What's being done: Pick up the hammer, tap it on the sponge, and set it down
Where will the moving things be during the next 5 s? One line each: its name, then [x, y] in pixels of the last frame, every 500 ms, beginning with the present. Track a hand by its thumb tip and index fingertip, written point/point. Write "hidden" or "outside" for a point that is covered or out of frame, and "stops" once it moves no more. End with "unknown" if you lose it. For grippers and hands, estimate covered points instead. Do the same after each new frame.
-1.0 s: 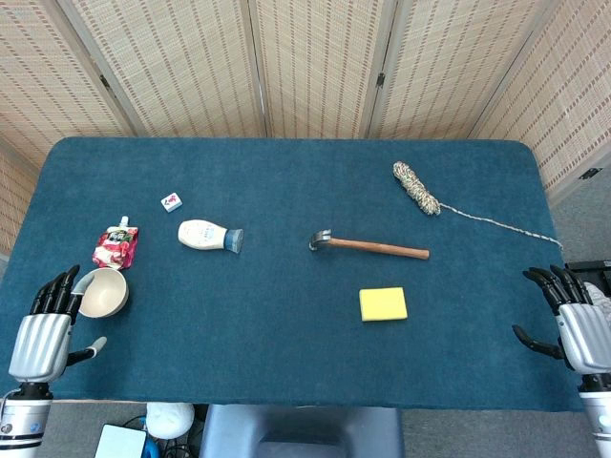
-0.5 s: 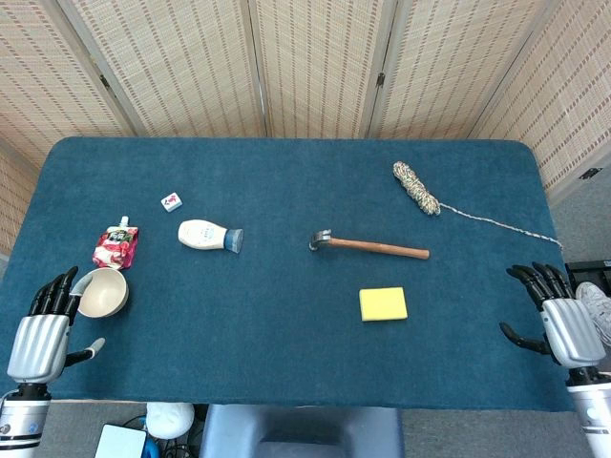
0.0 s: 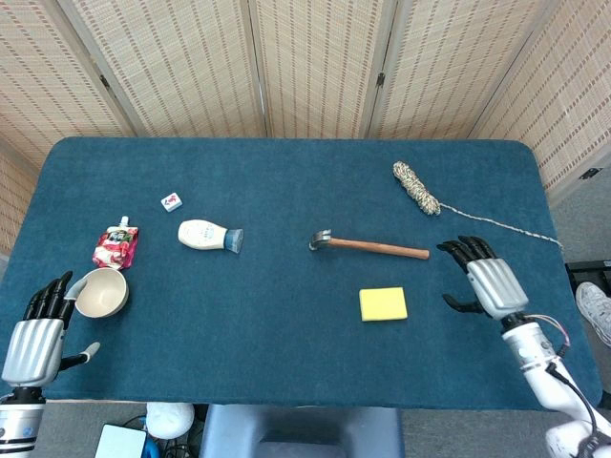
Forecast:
wooden-handled claw hammer: [366, 245] [366, 245] [366, 245] [366, 245] [366, 245] [366, 245] [366, 244] [374, 244] [396, 239] [428, 252] [458, 286]
left robot hand: [98, 344]/[85, 281] [88, 348]/[74, 284] [79, 354]/[64, 290] [73, 356]/[56, 292] [69, 357]/[53, 293] [69, 357]/[52, 293] [67, 359]/[51, 295] [64, 361]/[47, 297] [68, 362]/[52, 298] [76, 362]/[64, 297] [86, 359]/[75, 294]
right robot hand: [443, 295]/[437, 246] [384, 263]/[372, 226] [354, 257]/[344, 230] [348, 255]/[341, 235] [346, 252]/[340, 235] [345, 251]/[339, 235] [343, 250]/[339, 236] [348, 248]/[345, 235] [365, 244]/[362, 232] [392, 257]/[388, 245] [422, 290]/[417, 280]

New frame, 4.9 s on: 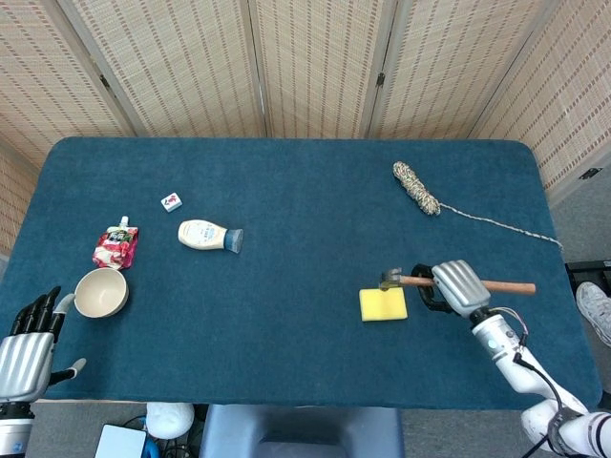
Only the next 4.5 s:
wooden-handled claw hammer: [456, 283] [467, 298] [458, 299] [453, 299] [451, 294] [451, 296] [453, 287] [410, 267] [372, 265] [365, 265]
left robot hand: [84, 360]/[73, 295] [94, 358]/[85, 293] [91, 361]/[82, 296] [89, 361]/[81, 296] [88, 361]/[79, 297] [90, 362]/[80, 298] [88, 362]/[78, 297] [91, 362]/[82, 298] [86, 362]/[77, 297] [90, 356]/[80, 291]
right robot hand: [420, 288]/[414, 278] [432, 300]/[426, 289] [424, 302]/[418, 291] [420, 302]/[415, 290] [419, 297]/[414, 285] [418, 299]/[412, 287] [420, 289]/[415, 278] [382, 268]/[378, 257] [359, 266]/[356, 222] [423, 272]/[420, 225]

